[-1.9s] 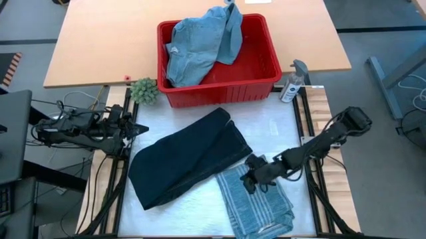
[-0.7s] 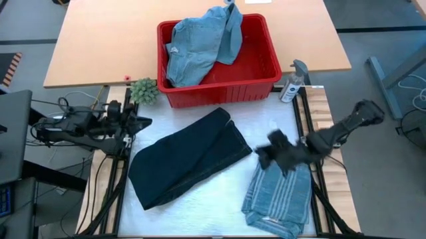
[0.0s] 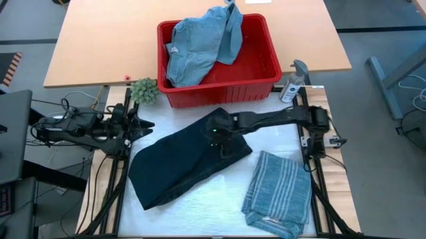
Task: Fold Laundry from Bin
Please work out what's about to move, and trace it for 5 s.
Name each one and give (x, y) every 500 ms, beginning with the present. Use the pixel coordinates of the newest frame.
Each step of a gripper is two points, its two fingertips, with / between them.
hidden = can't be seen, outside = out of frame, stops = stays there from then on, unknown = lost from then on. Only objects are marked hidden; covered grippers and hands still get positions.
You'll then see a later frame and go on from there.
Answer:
dark navy jeans: (188, 158) (187, 158) (183, 162) (179, 167) (178, 169) (178, 169) (183, 165) (199, 150) (205, 141) stops
robot's left gripper: (155, 125)/(154, 130) (155, 125)/(154, 130) (155, 121)/(155, 126) (154, 122)/(156, 128) (155, 130)/(155, 135) (156, 129)/(158, 133) (156, 128)/(158, 132) (156, 127)/(158, 132) (156, 128)/(158, 132) (160, 130)/(159, 135) (170, 130)/(171, 136)
robot's right gripper: (214, 146)/(212, 136) (213, 135)/(213, 133) (182, 130)/(181, 130) (160, 187)/(157, 181) (194, 172)/(192, 164) (198, 132)/(198, 132) (194, 137)/(194, 137) (228, 124)/(228, 124) (222, 113)/(222, 111) (216, 150)/(217, 142) (231, 135)/(233, 126)

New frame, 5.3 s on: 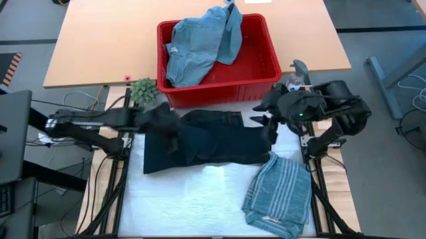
robot's left gripper: (184, 123)/(186, 130) (192, 105)/(193, 112) (194, 110)/(194, 119) (197, 114)/(196, 124) (190, 125)/(190, 134) (193, 130)/(193, 130) (166, 115)/(166, 115) (160, 119)/(160, 125) (169, 116)/(170, 126) (183, 115)/(182, 125) (195, 128)/(190, 136)
robot's right gripper: (249, 119)/(252, 111) (257, 131)/(258, 122) (258, 131)/(259, 122) (258, 134)/(259, 125) (257, 140)/(259, 131) (253, 139)/(255, 130) (238, 128)/(241, 120) (216, 120)/(216, 110) (212, 129)/(210, 122) (208, 131)/(208, 131) (205, 130)/(205, 130)

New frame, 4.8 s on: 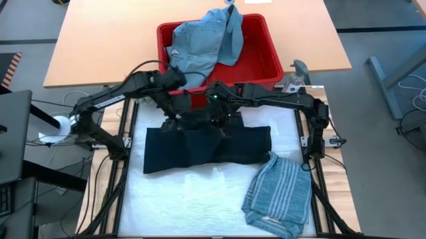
dark navy jeans: (205, 141) (205, 141) (205, 141) (205, 141) (204, 141) (198, 138) (188, 137) (185, 140) (187, 141) (189, 142) (208, 135)
robot's left gripper: (190, 122)/(187, 131) (198, 129)/(194, 137) (197, 122)/(194, 130) (204, 128)/(201, 136) (193, 128)/(193, 128) (149, 113)/(149, 113) (94, 113)/(94, 113) (97, 123)/(97, 123) (113, 126)/(113, 126) (121, 121)/(121, 121) (136, 116)/(136, 116)
robot's right gripper: (205, 130)/(205, 130) (206, 130)/(206, 130) (206, 130)/(206, 130) (203, 128)/(203, 128) (209, 123)/(208, 119) (224, 112)/(224, 107) (215, 125)/(215, 122) (225, 124)/(225, 122) (222, 119)/(222, 119) (217, 126)/(217, 126) (246, 126)/(246, 126)

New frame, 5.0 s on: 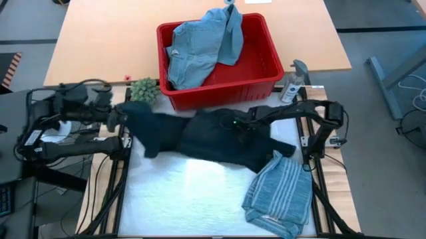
robot's left gripper: (136, 116)/(136, 116) (151, 117)/(151, 117) (131, 117)/(131, 117) (133, 122)/(133, 122) (137, 125)/(137, 125) (137, 125)/(137, 125) (137, 125)/(137, 125) (137, 125)/(137, 125) (138, 123)/(138, 123) stops
robot's right gripper: (246, 126)/(246, 126) (244, 114)/(244, 114) (213, 127)/(213, 126) (222, 151)/(222, 151) (237, 146)/(237, 145) (263, 153)/(265, 148) (261, 153)/(269, 142) (266, 146)/(266, 146) (239, 133)/(239, 133) (176, 150)/(176, 146) (207, 159)/(206, 147)

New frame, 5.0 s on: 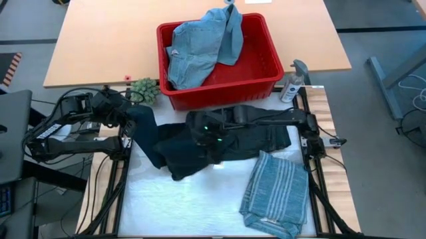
robot's right gripper: (200, 158)/(199, 146) (226, 164)/(229, 155) (225, 159)/(228, 152) (226, 153)/(229, 147) (223, 149)/(226, 143) (225, 149)/(228, 143) (226, 146)/(227, 145) (220, 154)/(220, 154) (222, 152)/(227, 146) (220, 152)/(224, 146) (226, 148)/(227, 147)

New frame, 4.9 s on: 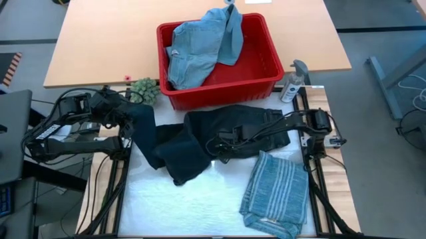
dark navy jeans: (204, 140) (204, 147) (206, 146) (209, 144) (211, 156) (209, 161) (209, 161) (210, 164) (213, 166) (216, 169) (218, 171)
robot's left gripper: (137, 119)/(137, 119) (138, 119)/(138, 119) (147, 106)/(147, 106) (125, 84)/(125, 84) (148, 120)/(148, 128) (188, 122)/(186, 129) (209, 134)/(207, 138) (212, 142)/(211, 145) (216, 139)/(215, 142) (223, 158)/(221, 160) (223, 156)/(223, 159)
robot's right gripper: (226, 148)/(226, 148) (231, 159)/(231, 158) (235, 169)/(235, 169) (232, 166)/(232, 166) (232, 167)/(233, 166) (231, 166)/(231, 166) (230, 167)/(230, 167) (233, 169)/(233, 168) (234, 168)/(234, 168) (238, 168)/(238, 168) (238, 179)/(238, 178)

